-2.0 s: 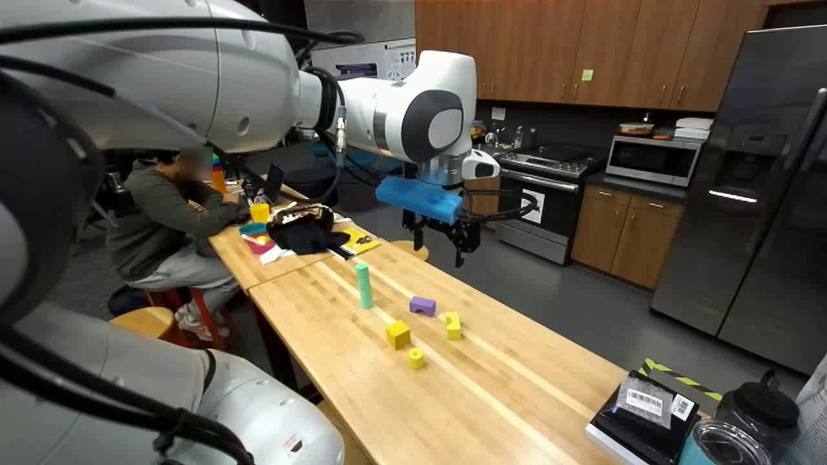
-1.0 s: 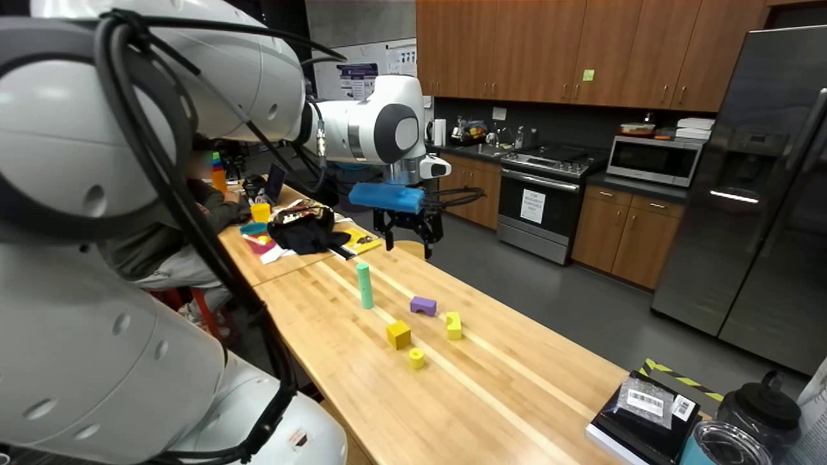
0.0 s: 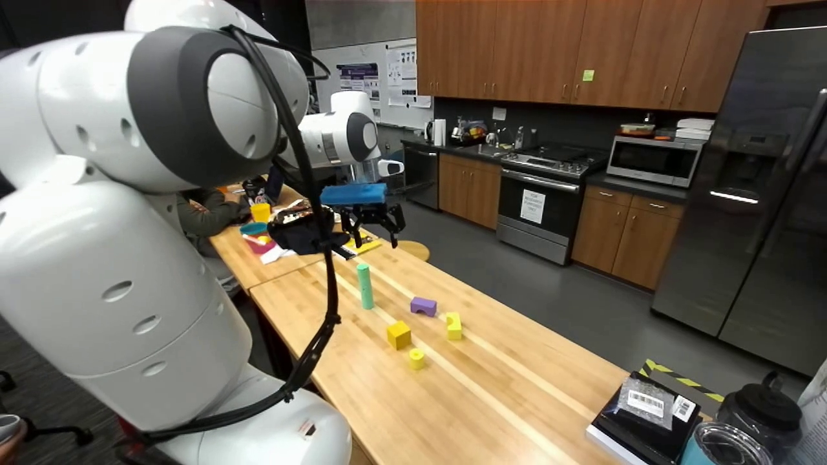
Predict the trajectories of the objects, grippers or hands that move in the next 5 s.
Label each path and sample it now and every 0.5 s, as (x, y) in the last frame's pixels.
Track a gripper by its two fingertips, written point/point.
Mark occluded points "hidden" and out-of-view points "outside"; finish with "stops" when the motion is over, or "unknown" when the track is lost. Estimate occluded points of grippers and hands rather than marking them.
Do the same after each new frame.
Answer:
gripper: (394, 249)/(362, 249) (381, 237)/(348, 239) (380, 236)/(347, 238) (375, 234)/(344, 242) (367, 238)/(338, 248) (367, 239)/(340, 248) (366, 241)/(340, 251) (367, 247)/(342, 257) (368, 252)/(343, 261) stops

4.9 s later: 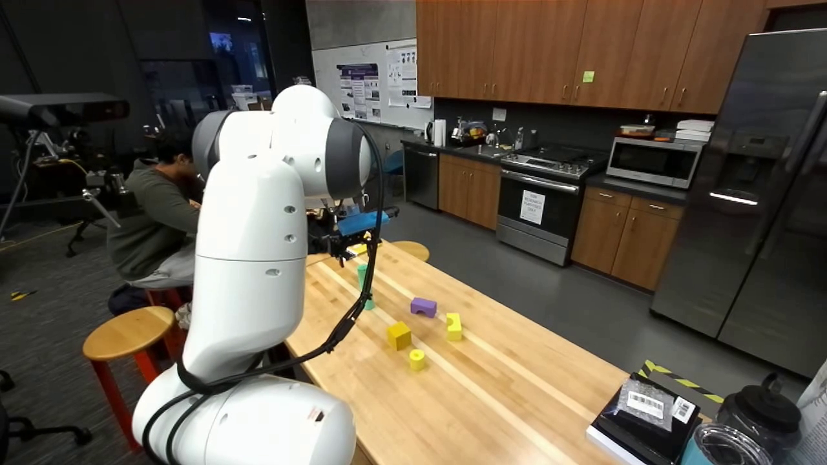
tall green cylinder block: (364, 285) (364, 285) (364, 285) (364, 285) (365, 285) (365, 285) (367, 280) (370, 265) (380, 259) (389, 265) (391, 273)
gripper: (369, 258)/(344, 266) (368, 261)/(343, 269) (368, 264)/(343, 272) (370, 264)/(345, 272) (374, 267)/(351, 274) (369, 271)/(359, 275) (370, 267)/(360, 271) (371, 248)/(361, 252) (381, 243)/(370, 247) (392, 249)/(380, 253) (395, 258)/(383, 262)

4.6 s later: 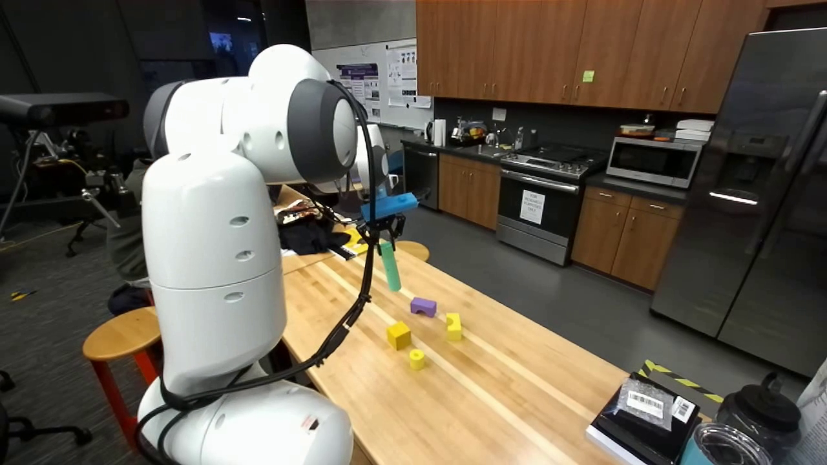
tall green cylinder block: (390, 266) (392, 275) (393, 284) (394, 292) (392, 298) (391, 299) stops
gripper: (393, 251)/(381, 255) (395, 261)/(383, 265) (396, 270)/(384, 274) (396, 275)/(383, 279) (395, 280)/(382, 284) (392, 282)/(379, 285) (390, 283)/(377, 286) (394, 284)/(381, 287) stops

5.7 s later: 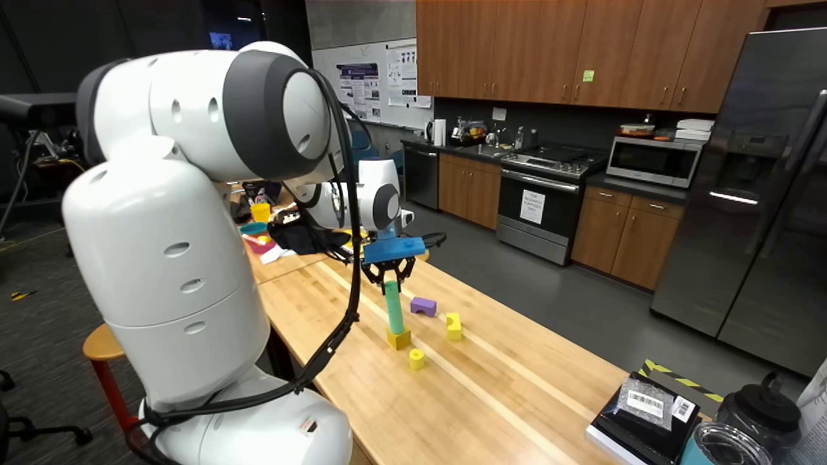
gripper: (398, 291)/(385, 294) (399, 291)/(384, 294) (406, 286)/(375, 292) (415, 272)/(383, 278) (427, 278)/(393, 283) (428, 297)/(394, 300) (426, 308)/(391, 311) (424, 318)/(389, 320) (421, 323)/(386, 324) stops

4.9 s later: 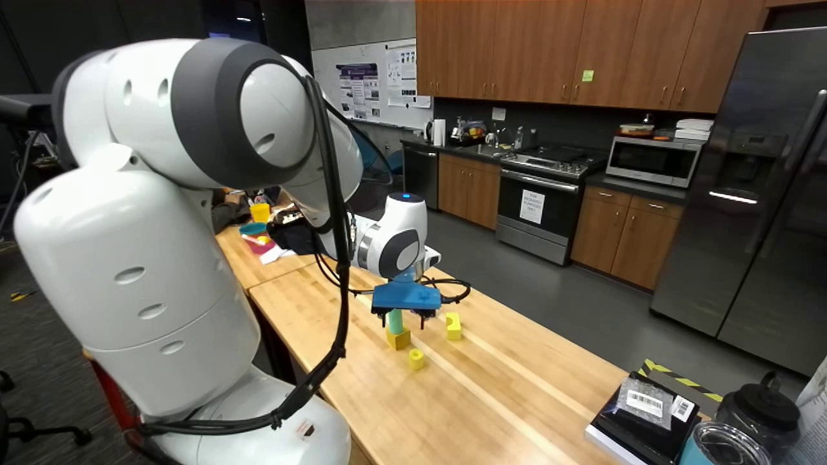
gripper: (421, 328)/(386, 326) (422, 332)/(387, 330) (424, 335)/(390, 332) (427, 339)/(393, 335) (428, 344)/(395, 339) (426, 352)/(393, 346) (426, 354)/(394, 347) stops

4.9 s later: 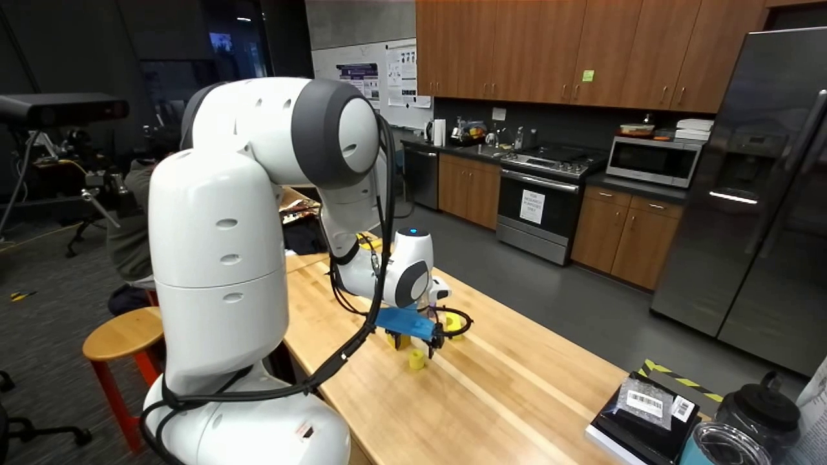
small yellow cylinder block: (416, 359) (416, 359) (416, 359) (418, 360) (423, 350) (428, 340) (433, 327) (436, 307) (430, 292) (415, 280) (402, 270)
gripper: (430, 356)/(399, 347) (432, 358)/(401, 349) (434, 361)/(404, 352) (429, 365)/(410, 358) (427, 365)/(414, 360) (433, 354)/(420, 350) (442, 334)/(429, 330) (447, 315)/(434, 312) (442, 287)/(428, 286) (428, 275)/(414, 276) (409, 271)/(394, 274)

